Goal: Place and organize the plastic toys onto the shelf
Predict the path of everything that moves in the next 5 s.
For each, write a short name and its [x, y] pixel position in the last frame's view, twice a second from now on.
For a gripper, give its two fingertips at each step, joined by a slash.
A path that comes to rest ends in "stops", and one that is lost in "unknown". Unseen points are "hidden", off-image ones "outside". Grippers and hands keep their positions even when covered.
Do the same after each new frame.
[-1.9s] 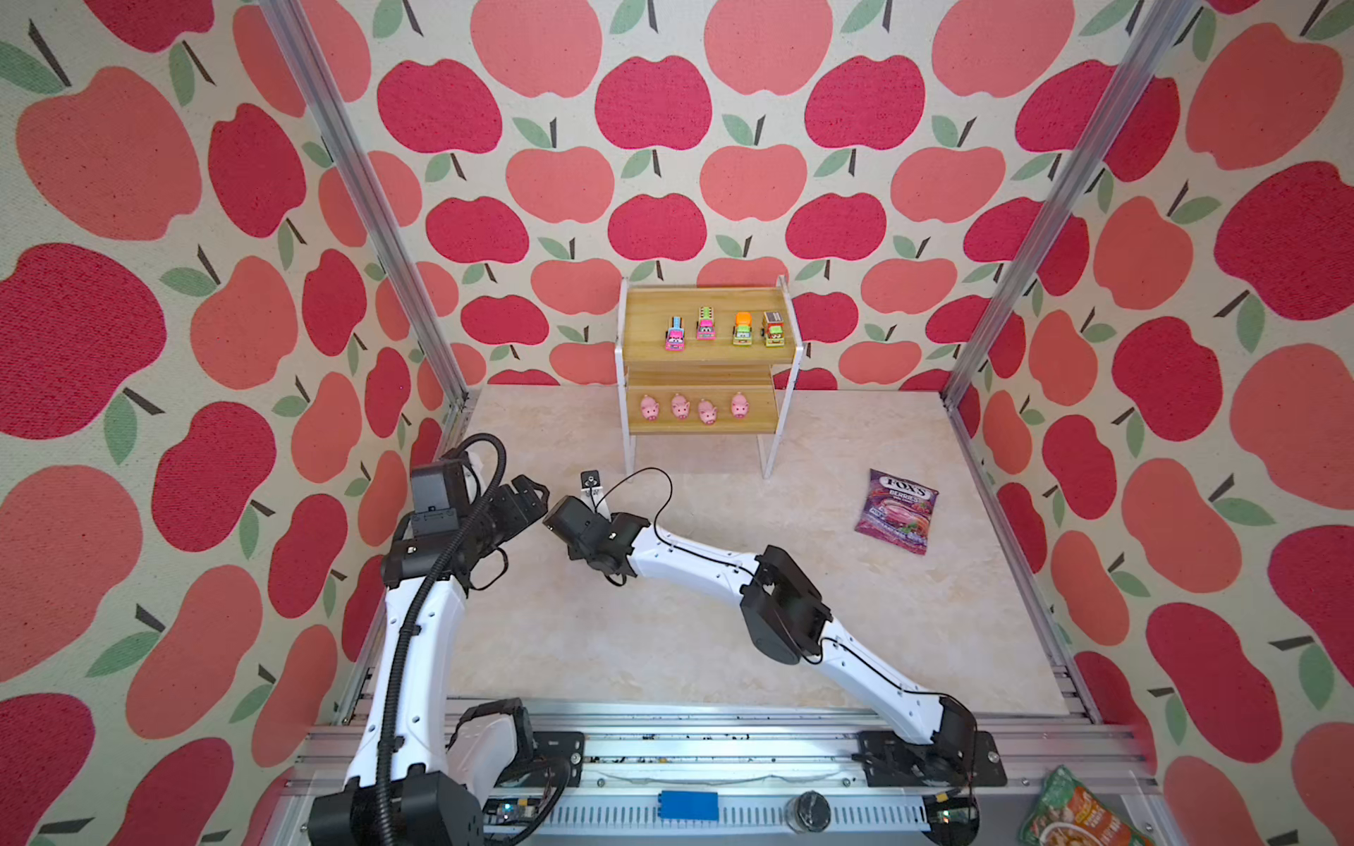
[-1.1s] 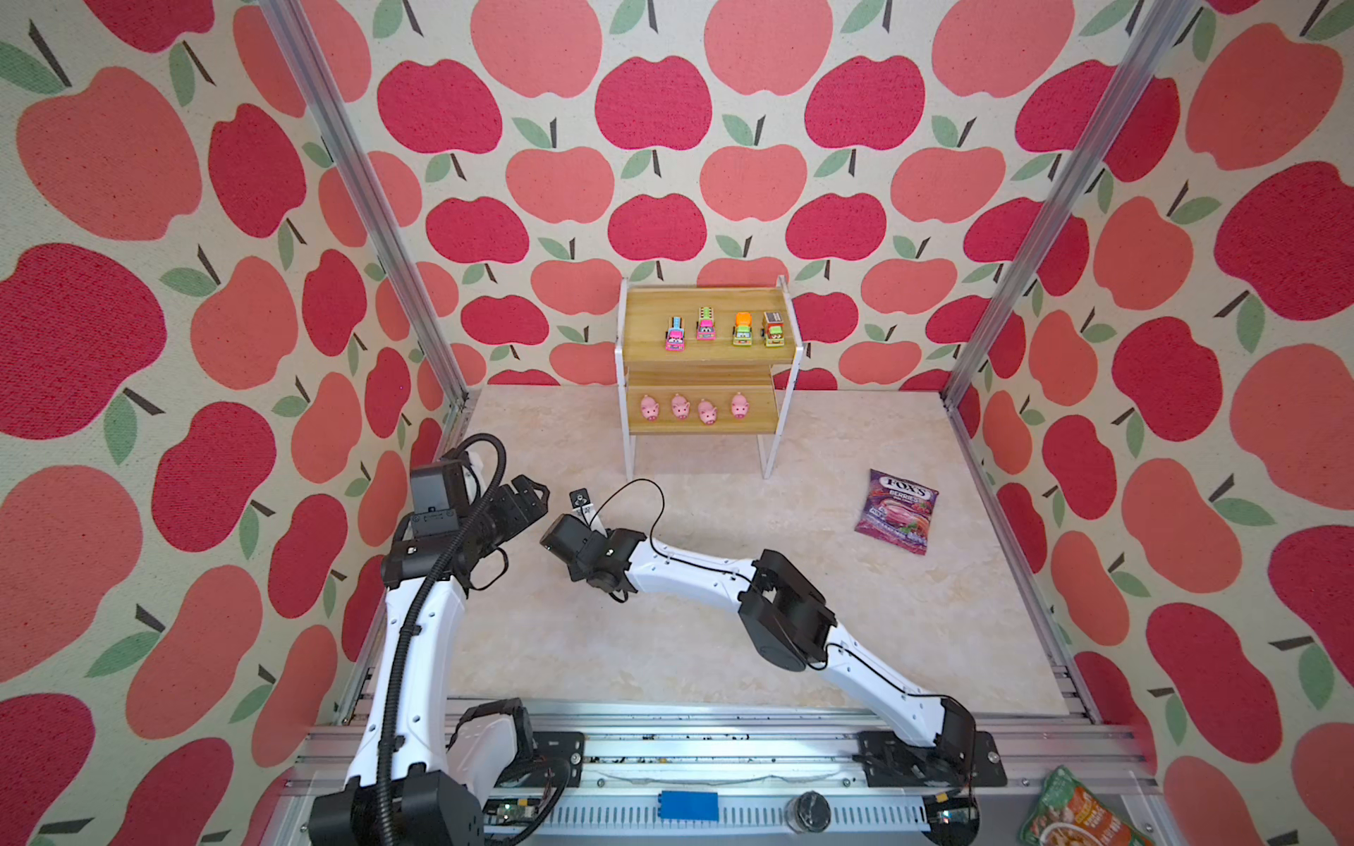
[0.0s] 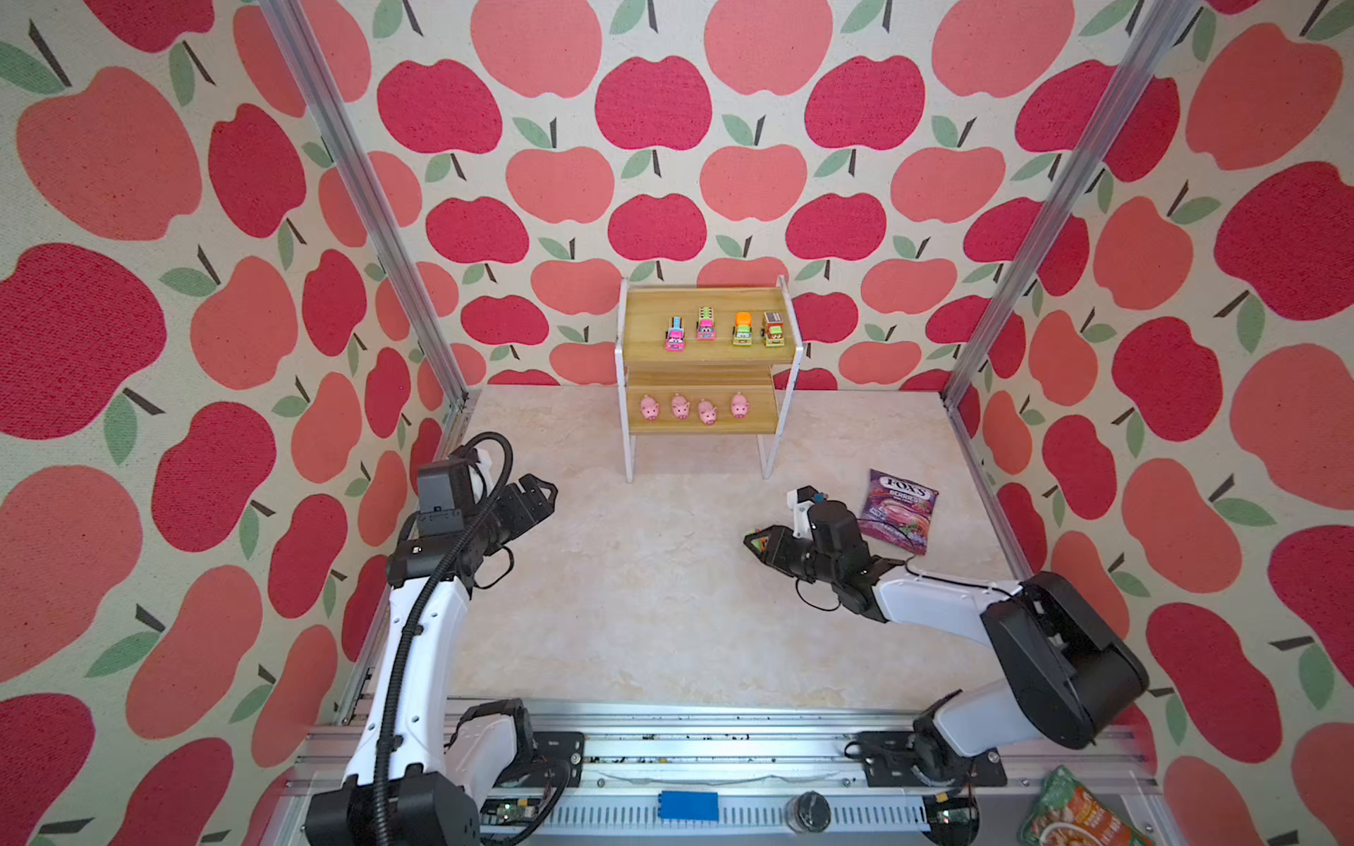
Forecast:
green and orange toy car: [757, 544] [770, 563] [776, 558] [774, 556] hidden hidden [696, 577] [696, 592] [698, 590] [707, 575] [704, 573]
robot's left gripper: [517, 515]/[554, 489] [518, 515]/[555, 489] [518, 515]/[555, 489] [526, 515]/[564, 491] [527, 515]/[566, 491] [527, 515]/[566, 492] [526, 515]/[566, 492] [526, 515]/[566, 492] [532, 516]/[573, 496] [557, 517]/[603, 507] [628, 543]/[676, 558]
robot's right gripper: [745, 540]/[755, 546] [758, 556]/[766, 566] [780, 558]/[792, 573] [772, 547]/[805, 552] [764, 565]/[793, 558] [756, 561]/[769, 555] [698, 590]/[708, 578] [696, 606]/[708, 589] [703, 605]/[720, 585] [718, 586]/[738, 568] [737, 560]/[762, 546]

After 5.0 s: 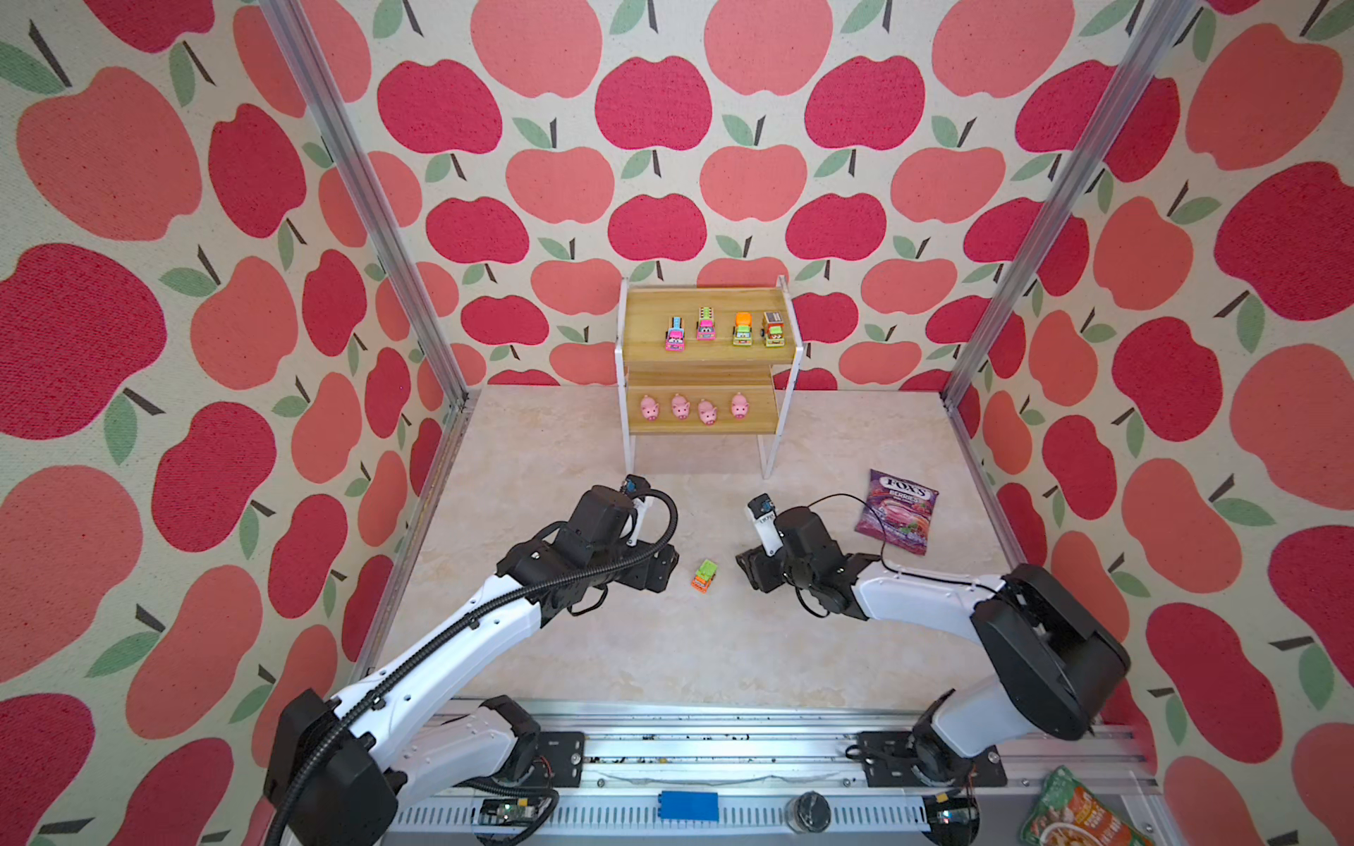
robot's left gripper: [628, 543]/[676, 558] [676, 560]/[718, 580] [696, 563]/[720, 573] [697, 564]/[720, 574] [696, 568]/[716, 577] [698, 572]/[715, 580] [702, 575]/[714, 581] [705, 546]/[718, 552] [679, 442]/[695, 445] [657, 341]/[674, 344] [630, 321]/[647, 323]
robot's right gripper: [737, 560]/[762, 546] [776, 541]/[805, 534] [788, 541]/[817, 536] [787, 543]/[816, 537] [786, 543]/[815, 537] [786, 542]/[815, 537] [787, 543]/[815, 538] [792, 540]/[821, 534] [797, 502]/[828, 490] [771, 494]/[801, 475] [754, 484]/[783, 458]

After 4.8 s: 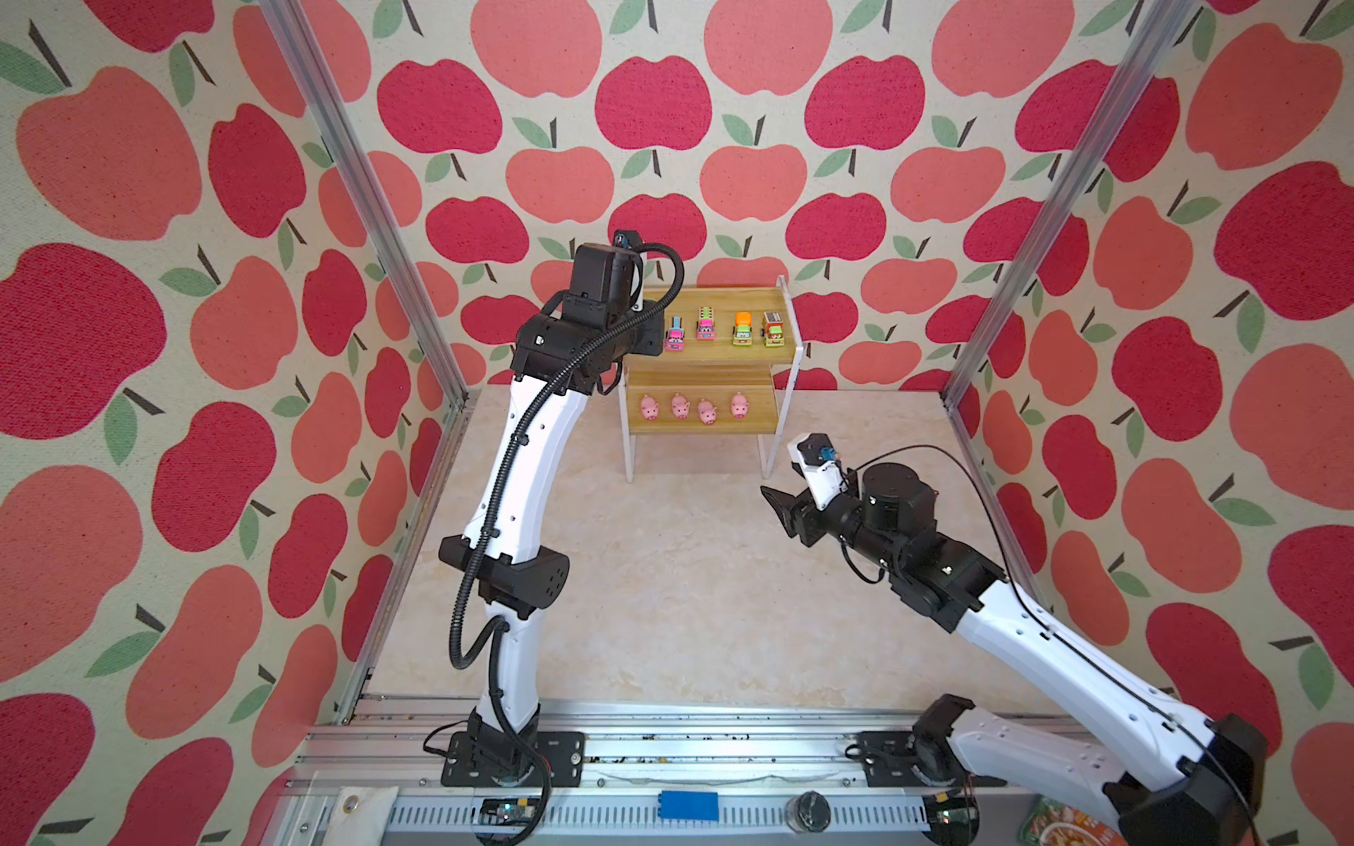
robot's left gripper: [638, 316]/[656, 318] [633, 322]/[650, 324] [636, 327]/[652, 328] [640, 327]/[656, 328] [640, 329]/[659, 330] [631, 320]/[673, 322] [594, 292]/[651, 292] [526, 310]/[586, 303] [459, 421]/[519, 405] [458, 510]/[511, 490] [482, 521]/[533, 509]
robot's right gripper: [762, 489]/[792, 466] [752, 481]/[781, 454] [752, 481]/[781, 453] [754, 481]/[784, 453] [753, 479]/[784, 451] [751, 480]/[782, 452] [758, 467]/[795, 439] [774, 424]/[826, 396] [823, 418]/[879, 399] [860, 475]/[916, 467] [860, 521]/[911, 518]

